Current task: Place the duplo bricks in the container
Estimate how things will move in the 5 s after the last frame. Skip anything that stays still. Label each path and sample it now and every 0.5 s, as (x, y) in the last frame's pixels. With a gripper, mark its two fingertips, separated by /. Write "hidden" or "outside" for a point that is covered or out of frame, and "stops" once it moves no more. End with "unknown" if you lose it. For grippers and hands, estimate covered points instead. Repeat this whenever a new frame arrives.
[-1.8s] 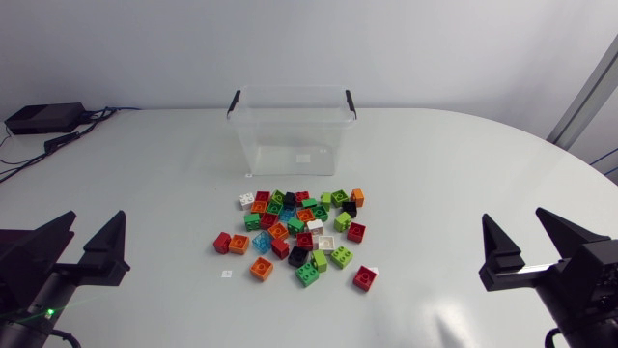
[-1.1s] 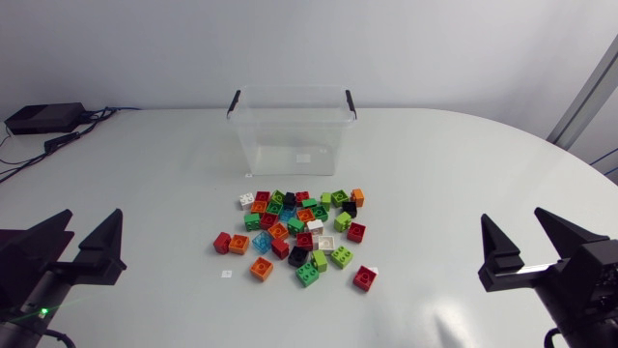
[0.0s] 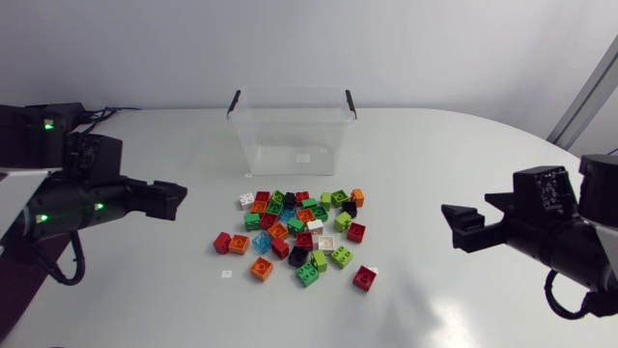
red duplo brick: (222, 243) (222, 243) (222, 243) (222, 243) (222, 243) (220, 247) (218, 245) (231, 203) (244, 160) (256, 121) (262, 124)
red duplo brick: (364, 278) (364, 278) (364, 278) (364, 278) (364, 278) (364, 278) (364, 274) (366, 254) (368, 233) (367, 211) (355, 185)
robot's left gripper: (148, 189)/(190, 196) (189, 198)/(217, 220) (213, 230)/(215, 269) (224, 231)/(213, 266) (228, 236)/(216, 266) (233, 247)/(223, 268) (222, 257)/(215, 271) (217, 229)/(211, 244) (246, 157)/(248, 171) (258, 116)/(265, 125) (260, 87)/(271, 95)
robot's right gripper: (437, 212)/(482, 201) (420, 237)/(458, 222) (401, 277)/(424, 244) (389, 298)/(406, 258) (379, 301)/(395, 262) (372, 299)/(389, 262) (361, 297)/(376, 266) (361, 287)/(367, 275) (371, 265)/(378, 253) (363, 217)/(372, 206) (354, 197)/(363, 186)

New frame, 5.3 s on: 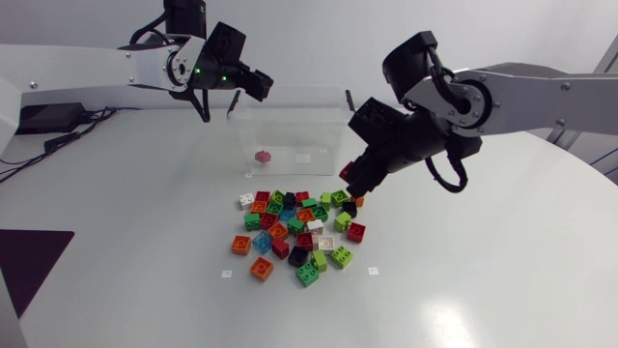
red duplo brick: (350, 172) (338, 130) (328, 115) (318, 100) (310, 114) (303, 149) stops
orange duplo brick: (240, 245) (240, 245) (240, 245) (240, 245) (240, 245) (240, 245) (238, 248) (236, 246) (237, 210) (247, 165) (258, 124)
robot's left gripper: (250, 73)/(275, 87) (227, 63)/(258, 88) (229, 145)/(243, 181) (230, 186)/(235, 226) (235, 219)/(234, 259) (244, 240)/(239, 278) (246, 248)/(243, 268) (239, 249)/(237, 264) (242, 209)/(240, 224) (252, 164)/(253, 179) (263, 126)/(269, 139)
robot's right gripper: (348, 184)/(356, 174) (337, 140)/(346, 132) (323, 116)/(333, 109) (316, 108)/(326, 101) (306, 112)/(328, 98) (306, 97)/(336, 76) (336, 169)/(363, 140) (352, 233)/(370, 198) (355, 252)/(367, 221) (354, 253)/(365, 225) (353, 241)/(358, 230)

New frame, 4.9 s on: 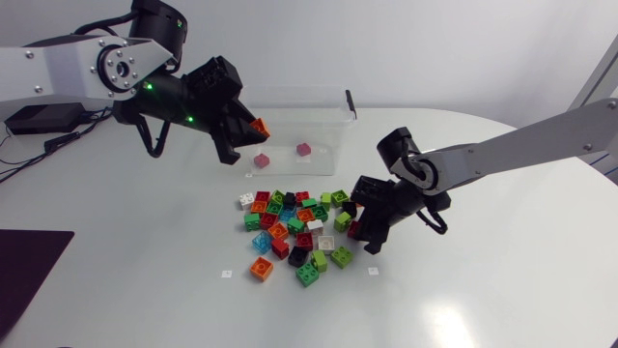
orange duplo brick: (257, 130) (263, 103) (270, 91) (305, 130) (326, 159) stops
red duplo brick: (356, 230) (362, 216) (359, 193) (347, 146) (325, 105) (311, 95) (309, 91) (296, 117) (282, 143) (277, 154) (277, 154)
orange duplo brick: (262, 269) (262, 269) (262, 269) (262, 269) (262, 269) (262, 269) (262, 269) (262, 269) (262, 269) (260, 264) (256, 252)
robot's left gripper: (261, 131)/(265, 144) (263, 97)/(271, 106) (268, 90)/(278, 97) (259, 84)/(282, 98) (223, 65)/(253, 92) (229, 150)/(245, 183) (241, 186)/(248, 223) (257, 225)/(255, 266) (268, 254)/(256, 297) (269, 265)/(260, 290) (260, 267)/(254, 283)
robot's right gripper: (354, 243)/(360, 227) (357, 236)/(361, 226) (358, 208)/(362, 196) (345, 156)/(352, 145) (322, 118)/(330, 109) (308, 105)/(316, 97) (305, 101)/(315, 93) (306, 106)/(329, 87) (330, 138)/(354, 111) (344, 218)/(366, 190) (338, 258)/(358, 228)

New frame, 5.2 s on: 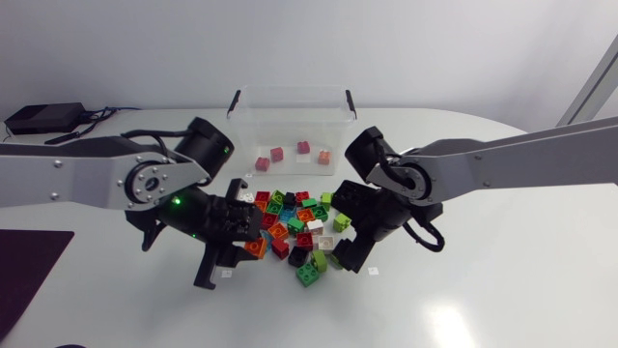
orange duplo brick: (255, 247) (253, 178) (255, 133) (255, 94) (262, 87) (270, 130) (274, 148) stops
lime green duplo brick: (341, 256) (341, 256) (341, 249) (342, 235) (343, 195) (342, 156) (332, 115) (315, 95) hidden hidden (303, 162)
robot's left gripper: (259, 247)/(254, 264) (257, 179)/(258, 196) (253, 115)/(260, 128) (254, 95)/(264, 104) (260, 89)/(270, 95) (260, 81)/(278, 92) (238, 80)/(267, 99) (230, 140)/(250, 170) (235, 187)/(244, 225) (237, 198)/(243, 235) (248, 205)/(253, 237)
robot's right gripper: (338, 266)/(358, 236) (334, 277)/(352, 250) (339, 268)/(346, 257) (341, 247)/(349, 236) (341, 202)/(350, 192) (340, 170)/(350, 161) (331, 120)/(341, 112) (313, 103)/(323, 96) (303, 96)/(312, 90) (302, 98)/(327, 83) (310, 83)/(341, 64)

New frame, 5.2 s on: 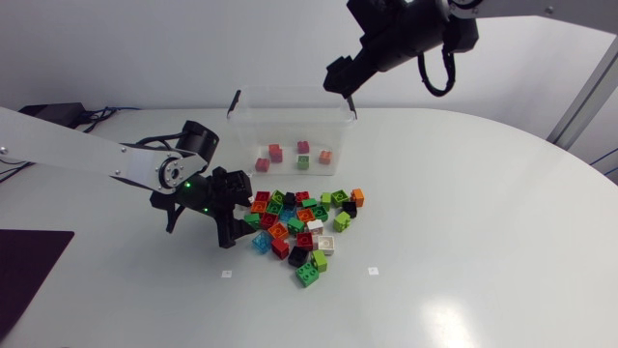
green duplo brick: (252, 221) (252, 224) (252, 234) (250, 236) (250, 236) (250, 236) (250, 236) (251, 236) (248, 229) (246, 199) (248, 158)
orange duplo brick: (357, 197) (357, 197) (357, 197) (358, 198) (362, 200) (366, 201) (375, 202) (387, 179) (376, 134) (350, 105) (332, 108)
robot's left gripper: (251, 209)/(255, 237) (258, 223)/(259, 238) (256, 238)/(256, 250) (252, 216)/(252, 229) (247, 194)/(247, 209) (244, 210)/(243, 240) (249, 224)/(247, 258) (252, 236)/(250, 251) (245, 245)/(244, 255) (246, 203)/(246, 214) (246, 158)/(248, 168)
robot's right gripper: (323, 94)/(353, 71) (355, 152)/(383, 129) (349, 199)/(375, 180) (346, 195)/(371, 181) (352, 199)/(370, 190) (357, 204)/(366, 200) (366, 209)/(373, 205) (375, 182)/(383, 177) (364, 138)/(373, 134) (334, 108)/(343, 104) (317, 98)/(325, 94)

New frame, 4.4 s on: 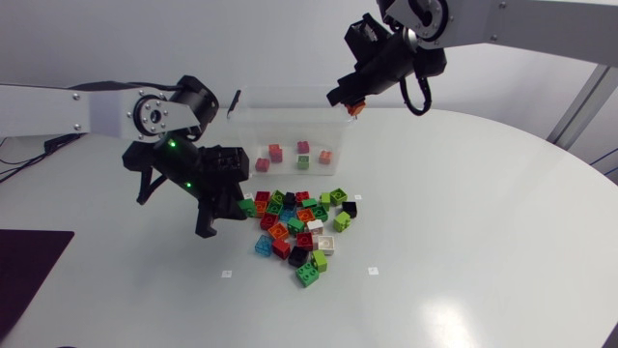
green duplo brick: (246, 208) (246, 164) (253, 133) (260, 102) (271, 132) (280, 161) stops
orange duplo brick: (354, 105) (333, 102) (326, 129) (318, 155) (315, 165) stops
black duplo brick: (350, 209) (350, 209) (350, 209) (350, 209) (350, 209) (350, 209) (350, 209) (350, 209) (349, 209) (353, 200) (368, 182)
robot's left gripper: (245, 212)/(244, 223) (246, 170)/(248, 181) (253, 122)/(258, 132) (260, 103)/(266, 110) (262, 91)/(273, 99) (248, 75)/(273, 93) (214, 80)/(248, 102) (195, 112)/(230, 134) (192, 127)/(226, 149) (200, 166)/(226, 190) (224, 183)/(236, 209)
robot's right gripper: (339, 106)/(348, 101) (320, 101)/(328, 97) (305, 102)/(330, 90) (316, 107)/(347, 91) (333, 157)/(364, 136) (347, 196)/(378, 177) (341, 206)/(373, 195) (338, 213)/(369, 208) (340, 214)/(359, 212) (345, 214)/(357, 212) (361, 184)/(373, 182)

